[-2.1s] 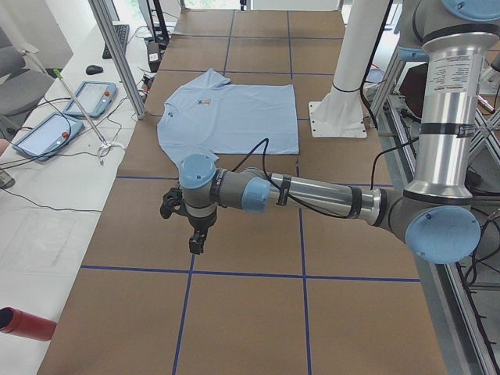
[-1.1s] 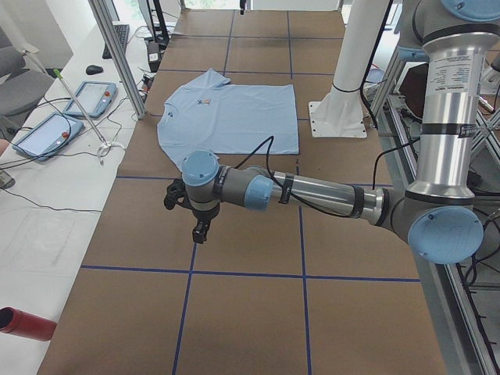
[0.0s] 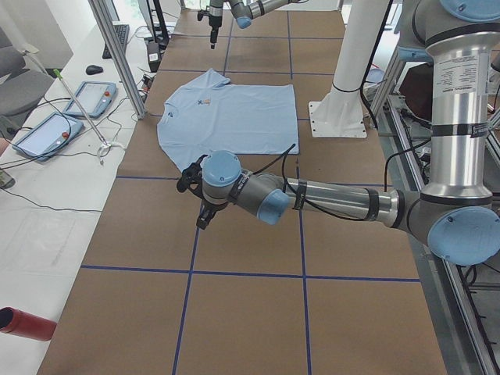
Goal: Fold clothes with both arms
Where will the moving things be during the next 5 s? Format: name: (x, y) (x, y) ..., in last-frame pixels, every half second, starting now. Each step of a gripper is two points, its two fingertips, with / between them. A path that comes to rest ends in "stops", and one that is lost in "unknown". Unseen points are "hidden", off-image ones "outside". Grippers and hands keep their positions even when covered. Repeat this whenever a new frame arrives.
robot's left gripper: (205, 223)/(220, 201) (209, 219)/(224, 196) (209, 218)/(225, 196) (209, 217)/(225, 195) (210, 218)/(226, 196) (213, 218)/(228, 196) (213, 220)/(228, 197) (203, 206)/(214, 183) (196, 178)/(202, 158) (189, 175)/(191, 159) (187, 177)/(188, 164)
robot's right gripper: (215, 50)/(217, 45) (210, 64)/(213, 57) (213, 72)/(217, 66) (210, 74)/(213, 68) (212, 74)/(212, 73) (209, 84)/(210, 84) (201, 98)/(202, 98) (204, 102)/(208, 99) (231, 78)/(237, 74) (242, 59)/(248, 56) (243, 57)/(249, 54)

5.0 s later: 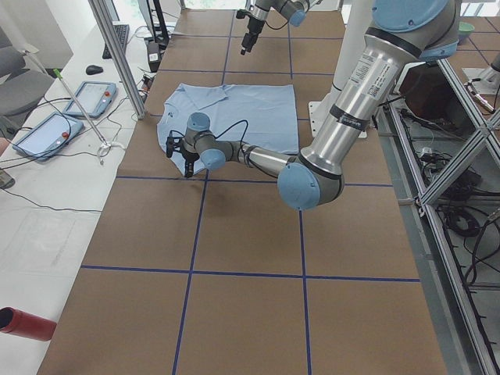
robot's left gripper: (187, 177)/(187, 164) (187, 178)/(187, 168) (187, 174)/(188, 173) (187, 163)/(187, 162) (202, 127)/(202, 127) (201, 121)/(201, 121) (201, 114)/(201, 114) (219, 112)/(217, 98) (232, 113)/(229, 98) stops
robot's right gripper: (243, 57)/(249, 54) (243, 57)/(249, 54) (244, 57)/(249, 55) (244, 57)/(249, 55) (244, 58)/(250, 55) (245, 59)/(250, 56) (244, 59)/(250, 56) (249, 65)/(255, 61) (271, 82)/(277, 76) (284, 87)/(290, 81) (287, 90)/(293, 84)

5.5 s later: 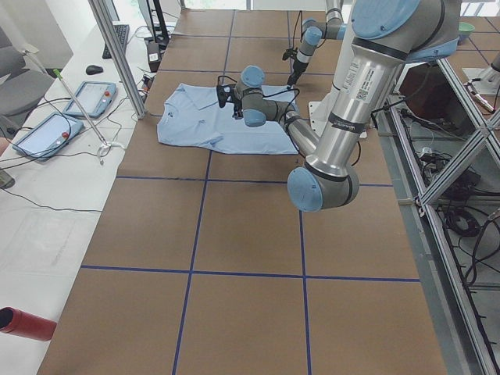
light blue t-shirt: (229, 119) (229, 119) (229, 119) (229, 119) (229, 119) (229, 118) (232, 116) (237, 114) (232, 113) (223, 115) (213, 116)
robot's left gripper: (234, 116)/(231, 102) (235, 118)/(233, 103) (251, 124)/(248, 110) (289, 149)/(283, 137) (300, 160)/(295, 150) (298, 151)/(297, 150) (297, 145)/(297, 145) (306, 127)/(306, 127) (276, 115)/(276, 115) (221, 125)/(221, 125) (194, 134)/(194, 134)
robot's right gripper: (289, 91)/(294, 86) (291, 90)/(293, 88) (292, 87)/(292, 87) (291, 85)/(291, 84) (291, 85)/(291, 84) (291, 85)/(291, 85) (291, 84)/(291, 84) (297, 71)/(298, 71) (270, 71)/(270, 71) (230, 76)/(230, 76) (208, 80)/(208, 80)

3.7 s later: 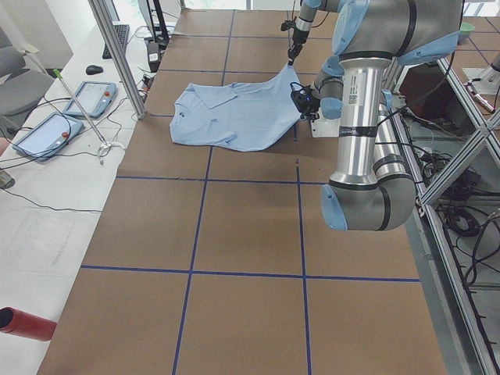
light blue t-shirt: (238, 112) (229, 114) (219, 115) (211, 116) stops
robot's left gripper: (304, 119)/(304, 119) (254, 118)/(254, 117) (208, 130)/(208, 130) (190, 136)/(190, 136) (185, 144)/(185, 144) (185, 144)/(185, 143) (187, 139)/(186, 136) (195, 129)/(195, 125) stops
robot's right gripper: (293, 68)/(293, 68) (253, 75)/(253, 75) (220, 77)/(220, 77) (203, 81)/(203, 81) (196, 83)/(196, 83) (195, 84)/(195, 84) (196, 84)/(198, 82) (217, 78)/(223, 74) (236, 81)/(246, 77) (239, 86)/(247, 82) (237, 87)/(243, 84)

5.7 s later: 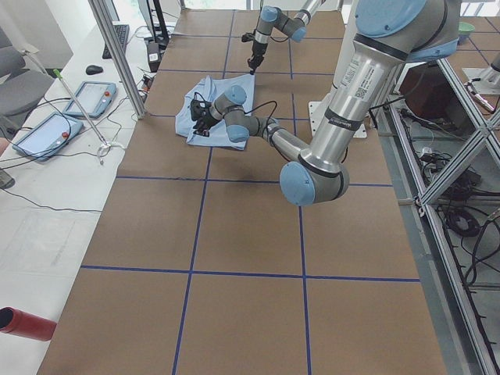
light blue t-shirt: (217, 111) (239, 105) (261, 99) (266, 97) (266, 97) (266, 97) (266, 97) (266, 97) (264, 99) (263, 100) (252, 109)
robot's left gripper: (195, 133)/(195, 129) (196, 131)/(196, 126) (209, 124)/(209, 119) (252, 122)/(249, 116) (267, 133)/(264, 125) (265, 134)/(262, 127) (264, 136)/(261, 129) (263, 136)/(261, 131) (258, 128)/(257, 127) (251, 128)/(250, 128) (215, 134)/(215, 133)
robot's right gripper: (249, 79)/(249, 79) (291, 66)/(292, 66) (305, 78)/(309, 74) (276, 69)/(284, 65) (260, 66)/(269, 63) (259, 68)/(268, 64) (259, 69)/(268, 65) (259, 69)/(268, 65) (259, 69)/(268, 65) (258, 70)/(268, 66) (253, 72)/(262, 69)

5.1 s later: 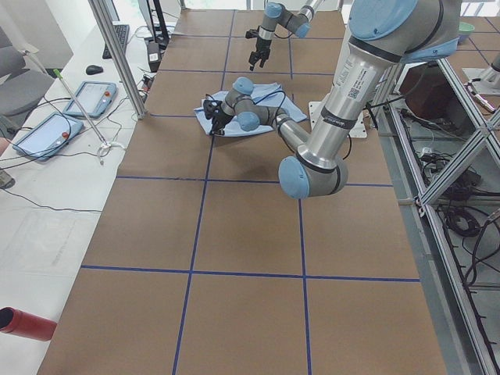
light blue t-shirt: (249, 111) (238, 116) (227, 120) (227, 120) (227, 120) (227, 120) (227, 119) (228, 118) stops
robot's left gripper: (205, 135)/(205, 135) (178, 133)/(178, 133) (185, 126)/(185, 120) (192, 126)/(192, 119) (195, 127)/(195, 120) (197, 126)/(196, 119) (197, 127)/(197, 120) (198, 127)/(198, 120) (199, 127)/(199, 120) stops
robot's right gripper: (252, 73)/(261, 70) (248, 77)/(257, 75) (249, 87)/(257, 85) (257, 101)/(262, 96) (262, 106)/(261, 98) (263, 111)/(260, 102) (263, 111)/(260, 103) (262, 102)/(259, 93) (264, 89)/(260, 80) (258, 90)/(255, 81) (244, 97)/(243, 90)

